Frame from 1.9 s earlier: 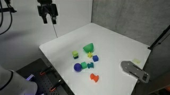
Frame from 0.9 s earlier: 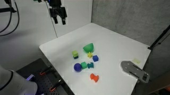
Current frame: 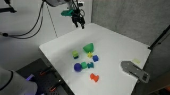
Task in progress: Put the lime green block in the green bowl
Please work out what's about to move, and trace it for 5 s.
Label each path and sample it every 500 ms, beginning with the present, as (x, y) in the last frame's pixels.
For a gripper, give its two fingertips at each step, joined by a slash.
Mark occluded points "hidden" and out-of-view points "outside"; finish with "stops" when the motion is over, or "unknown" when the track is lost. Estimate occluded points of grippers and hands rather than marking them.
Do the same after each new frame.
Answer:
gripper: (83, 29)/(78, 28) (88, 35)/(83, 34) (89, 40)/(85, 39) (89, 44)/(86, 43) (90, 46)/(87, 45) (92, 48)/(90, 47) (92, 48)/(92, 48) (92, 48)/(92, 48) (90, 46)/(90, 46) (88, 45)/(88, 45) (88, 46)/(88, 46)

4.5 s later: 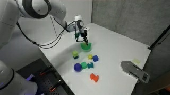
yellow toy duck: (85, 45) (86, 46) (86, 48) stops
gripper: (88, 45)/(88, 45) (88, 46)/(88, 46) (88, 46)/(88, 44) (87, 44)/(85, 42) (84, 46)/(81, 44) (80, 48)/(77, 45) (79, 50)/(76, 46) (78, 52)/(75, 49) (77, 52)/(74, 48) (76, 54)/(73, 51) (77, 55)/(74, 52)

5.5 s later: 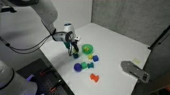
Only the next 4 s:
lime green block: (75, 51) (80, 46) (87, 44) (88, 51) stops
gripper: (78, 52)/(76, 50) (82, 49)/(80, 46) (88, 46)/(87, 43) (89, 43)/(87, 39) (88, 38)/(85, 35) (86, 39)/(83, 35) (85, 42)/(81, 37) (80, 40)/(76, 35) (72, 36)/(68, 31)

